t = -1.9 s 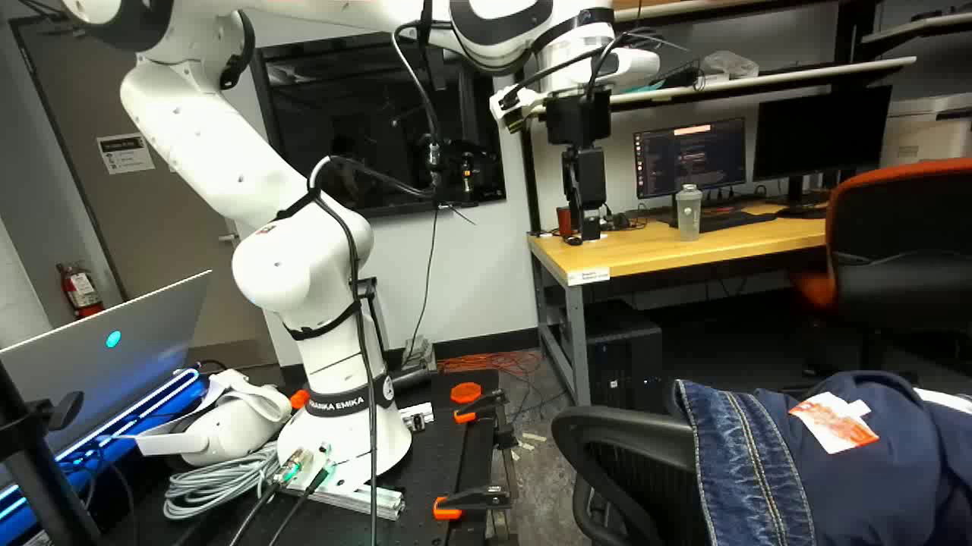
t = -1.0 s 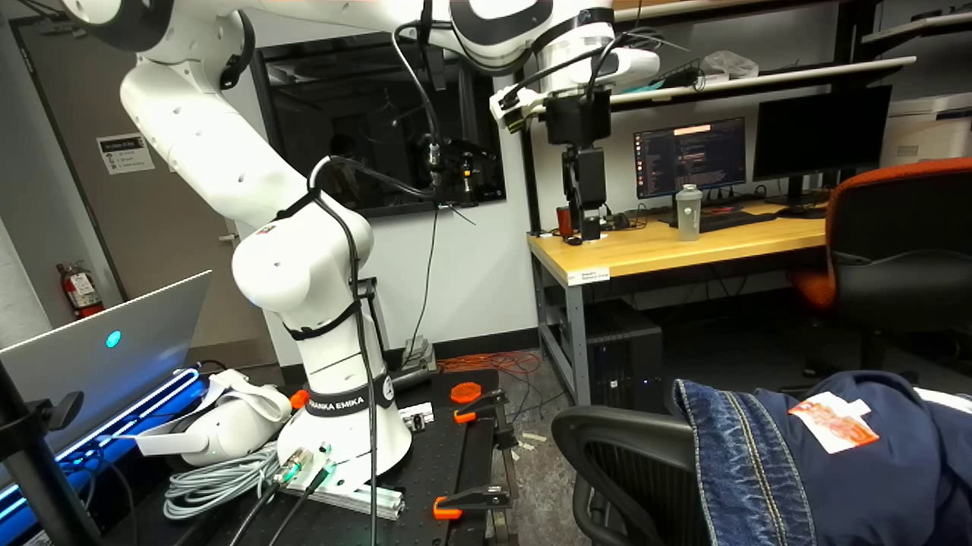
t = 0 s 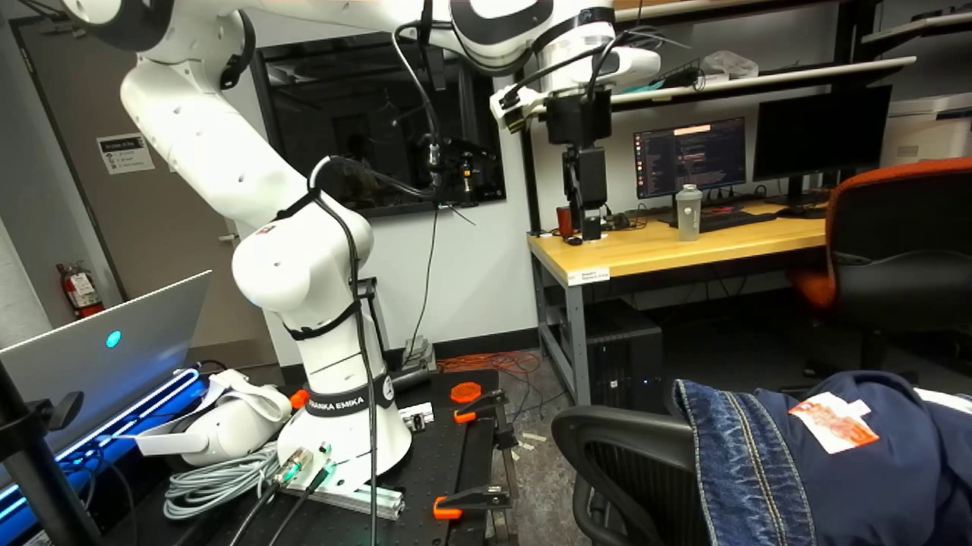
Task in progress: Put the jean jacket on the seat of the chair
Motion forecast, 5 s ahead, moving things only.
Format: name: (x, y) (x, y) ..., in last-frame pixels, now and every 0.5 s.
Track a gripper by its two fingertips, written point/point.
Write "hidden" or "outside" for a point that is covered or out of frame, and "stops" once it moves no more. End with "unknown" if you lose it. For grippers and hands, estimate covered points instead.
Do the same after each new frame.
gripper: (593, 238)/(581, 228) (640, 230)/(618, 229) (762, 230)/(707, 239) (787, 232)/(724, 242) (819, 251)/(742, 261) (874, 296)/(769, 298) (925, 335)/(804, 334) (966, 352)/(835, 361) (928, 390)/(806, 391) (909, 412)/(809, 409) (884, 414)/(854, 413)

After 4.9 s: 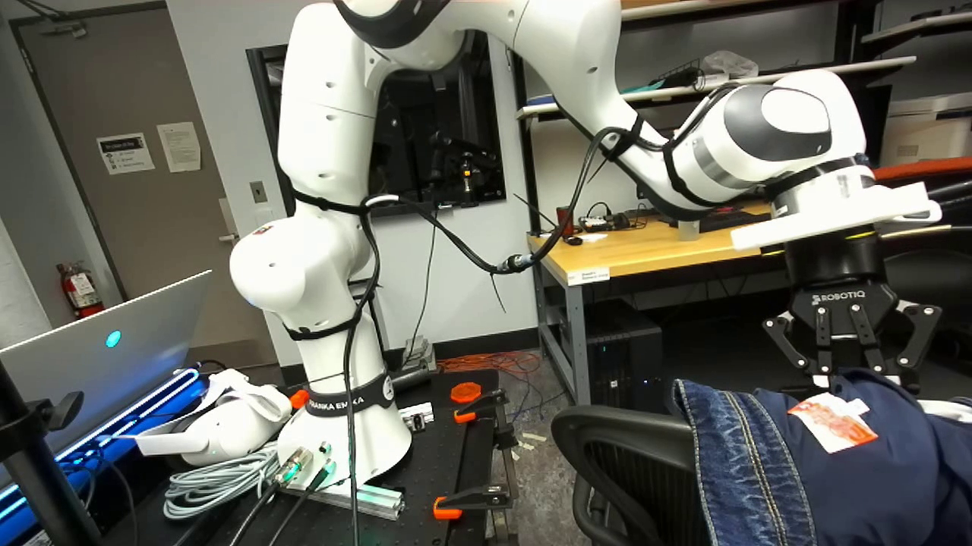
blue jean jacket: (832, 467) (837, 456) (844, 394) (850, 333) (850, 279) (826, 229) (800, 181) (844, 224) (856, 270) (791, 315) (749, 405)
gripper: (888, 416)/(847, 414) (875, 377)/(866, 377) (870, 235)/(862, 237) (887, 57)/(879, 61) outside outside outside outside (891, 41)/(885, 43) (814, 149)/(810, 149) (760, 249)/(757, 248)

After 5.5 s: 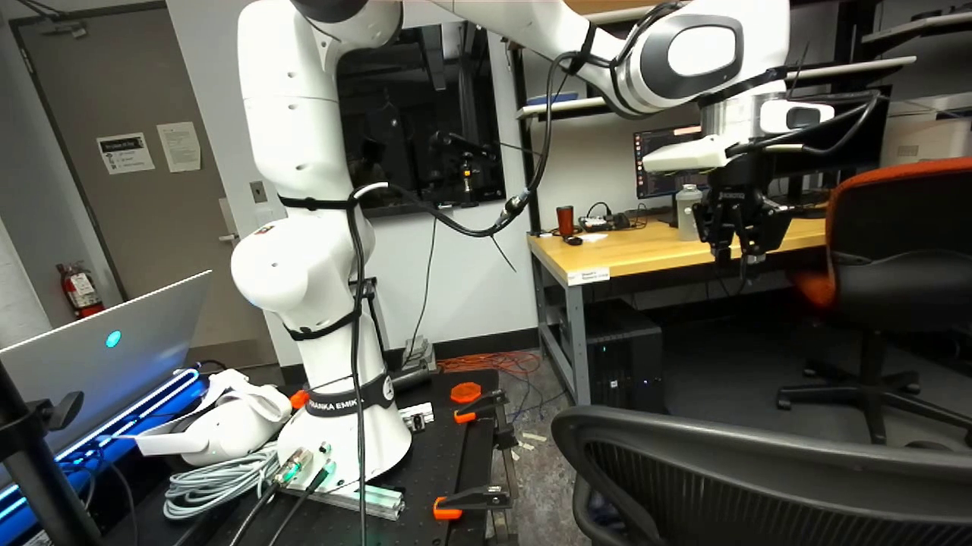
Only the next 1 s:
gripper: (750, 280)/(727, 274) (755, 279)/(704, 269) (751, 281)/(700, 271)

